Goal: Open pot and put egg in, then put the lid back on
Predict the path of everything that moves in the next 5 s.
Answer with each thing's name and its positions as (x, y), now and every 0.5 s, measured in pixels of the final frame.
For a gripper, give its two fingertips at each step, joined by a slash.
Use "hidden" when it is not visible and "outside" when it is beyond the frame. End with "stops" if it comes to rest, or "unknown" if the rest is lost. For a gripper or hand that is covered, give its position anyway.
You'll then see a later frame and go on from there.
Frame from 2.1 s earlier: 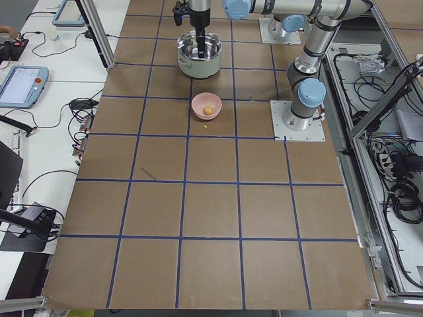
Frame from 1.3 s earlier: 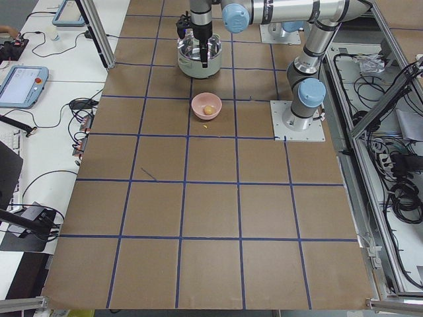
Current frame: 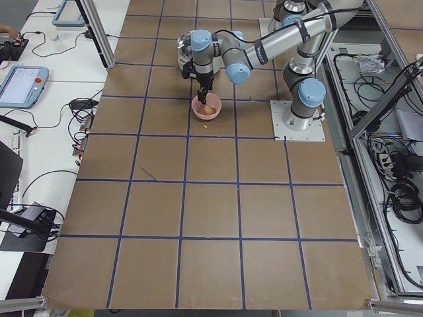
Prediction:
robot's left gripper: (205, 104)/(210, 91) (205, 111)/(213, 99) (206, 112)/(216, 102) (205, 111)/(217, 102) (204, 110)/(217, 102) (202, 111)/(216, 104) (201, 112)/(215, 106) (201, 113)/(214, 107) (203, 114)/(215, 108) stops

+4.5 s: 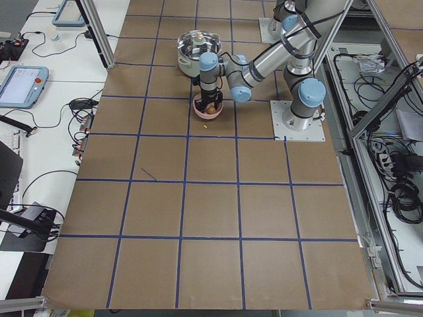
brown egg: (211, 110) (210, 110) (207, 107) (201, 98) (195, 89) (193, 79) (192, 68) (191, 58) (195, 53) (198, 53) (199, 54)
robot's left gripper: (203, 115)/(215, 109) (205, 115)/(213, 111) (203, 114)/(211, 110) (198, 108)/(206, 105) (191, 96)/(198, 91) (185, 82)/(190, 76) (184, 73)/(188, 67) (187, 63)/(189, 57) (193, 58)/(194, 51) (195, 60)/(197, 54) (196, 61)/(197, 54)
robot's right gripper: outside outside (200, 2)/outside (200, 2)/outside (200, 3)/outside (201, 2)/outside (201, 2)/outside (201, 2)/outside (202, 9)/outside (203, 25)/(205, 15) (205, 38)/(207, 28)

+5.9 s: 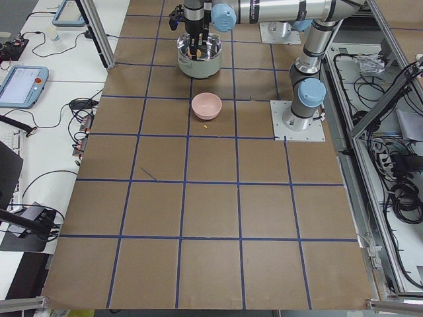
glass pot lid: (199, 44) (199, 44) (199, 44) (199, 44) (199, 44) (198, 41) (196, 37) (195, 32) (196, 21) (197, 10) (198, 3)
robot's left gripper: (195, 60)/(196, 53) (195, 60)/(196, 53) (196, 61)/(197, 54) (195, 60)/(196, 53) (195, 60)/(196, 53) (195, 60)/(196, 53) (194, 59)/(195, 53) (195, 60)/(196, 53) (196, 52)/(198, 45) stops
robot's right gripper: (203, 46)/(203, 36) (199, 42)/(199, 33) (197, 41)/(198, 32) (196, 41)/(198, 32) (197, 42)/(199, 33) (198, 43)/(199, 35) (197, 40)/(198, 35) (193, 30)/(194, 25) (190, 11)/(191, 6) outside outside

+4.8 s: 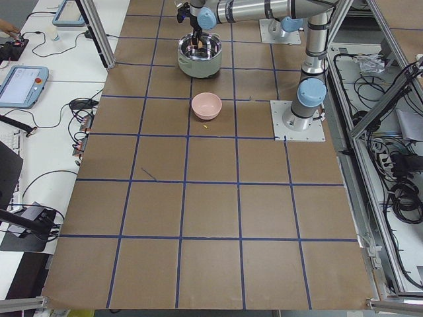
glass pot lid: (197, 3) (199, 2) (200, 2) (201, 4) (203, 5) (204, 14) (205, 26) (205, 34) (203, 38) (202, 42) (202, 43)
robot's left gripper: (196, 50)/(197, 44) (195, 53)/(196, 48) (194, 58)/(196, 53) (195, 61)/(196, 56) (189, 55)/(191, 45) (192, 55)/(193, 42) (201, 45)/(202, 31) (201, 50)/(200, 36) stops
robot's right gripper: outside outside outside outside outside (204, 2)/outside (206, 21)/(206, 16) (202, 31)/(203, 27) (202, 35)/(202, 31) (201, 38)/(201, 34) (201, 40)/(201, 35)

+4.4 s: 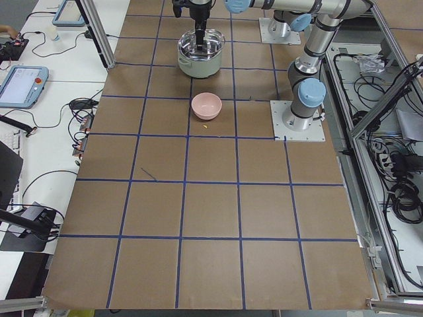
robot's right gripper: (202, 38)/(202, 33) (201, 39)/(201, 35) (201, 40)/(201, 35) (201, 40)/(201, 36) (202, 40)/(201, 36) (201, 40)/(201, 36) (200, 40)/(200, 36) (200, 40)/(200, 35) (195, 29)/(196, 22) outside outside

